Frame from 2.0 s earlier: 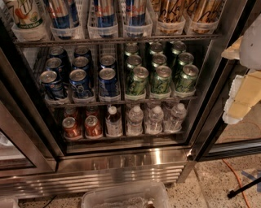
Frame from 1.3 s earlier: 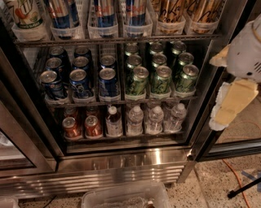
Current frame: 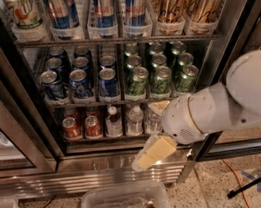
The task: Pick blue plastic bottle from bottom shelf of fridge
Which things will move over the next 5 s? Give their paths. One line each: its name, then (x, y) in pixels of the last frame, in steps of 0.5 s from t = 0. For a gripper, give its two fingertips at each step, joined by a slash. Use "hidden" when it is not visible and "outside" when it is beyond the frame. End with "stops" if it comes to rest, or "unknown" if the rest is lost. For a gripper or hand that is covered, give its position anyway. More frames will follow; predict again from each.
robot gripper: (134, 168)/(148, 105) (122, 178)/(145, 117) (113, 175)/(141, 119) (115, 169)/(147, 119) (117, 163)/(153, 119) (123, 155)/(164, 115) (122, 153)/(162, 111) (115, 154)/(155, 113) (102, 158)/(144, 121) (100, 159)/(143, 129) (99, 159)/(143, 133)

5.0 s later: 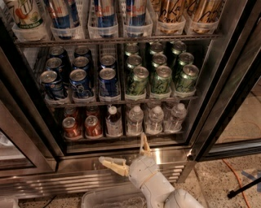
robot gripper: (99, 159)/(143, 133) (99, 158)/(143, 133) (98, 154)/(142, 132) (98, 151)/(141, 132) (100, 150)/(140, 132) (102, 152)/(140, 132) (102, 154)/(138, 132) (104, 150)/(134, 132) (111, 143)/(125, 134) (108, 145)/(129, 133) (105, 148)/(132, 132)

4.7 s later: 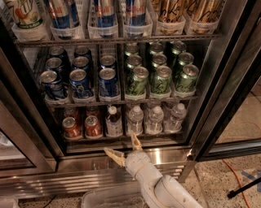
robot gripper: (104, 149)/(133, 132) (105, 148)/(132, 132) (104, 148)/(132, 131) (102, 147)/(133, 128) (101, 143)/(130, 125) (99, 140)/(127, 121) (97, 139)/(124, 119) (97, 134)/(123, 118) (97, 132)/(122, 117) (99, 130)/(122, 116) (100, 128)/(121, 116)

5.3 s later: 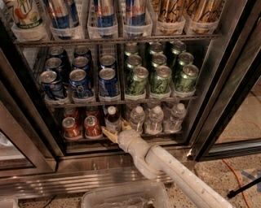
blue-labeled plastic bottle: (113, 122) (114, 122) (115, 121) (114, 123) (112, 125) (112, 126) (112, 126) (111, 126) (110, 127) (108, 127) (107, 129)
robot gripper: (102, 127)/(120, 117) (103, 126)/(120, 117) (104, 126)/(120, 118) (104, 126)/(120, 118) (103, 128)/(120, 118) (102, 129)/(119, 118) (102, 128)/(117, 116) (101, 128)/(116, 116) (99, 130)/(115, 118) (98, 135)/(115, 121) (98, 140)/(115, 124)

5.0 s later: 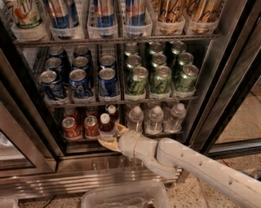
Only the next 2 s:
blue-labeled plastic bottle: (107, 129) (107, 135) (102, 143) (95, 153) (88, 163)
robot gripper: (98, 140)/(115, 124) (99, 146)/(115, 128) (95, 156)/(109, 135) (90, 167)/(102, 143) (84, 179)/(94, 152)

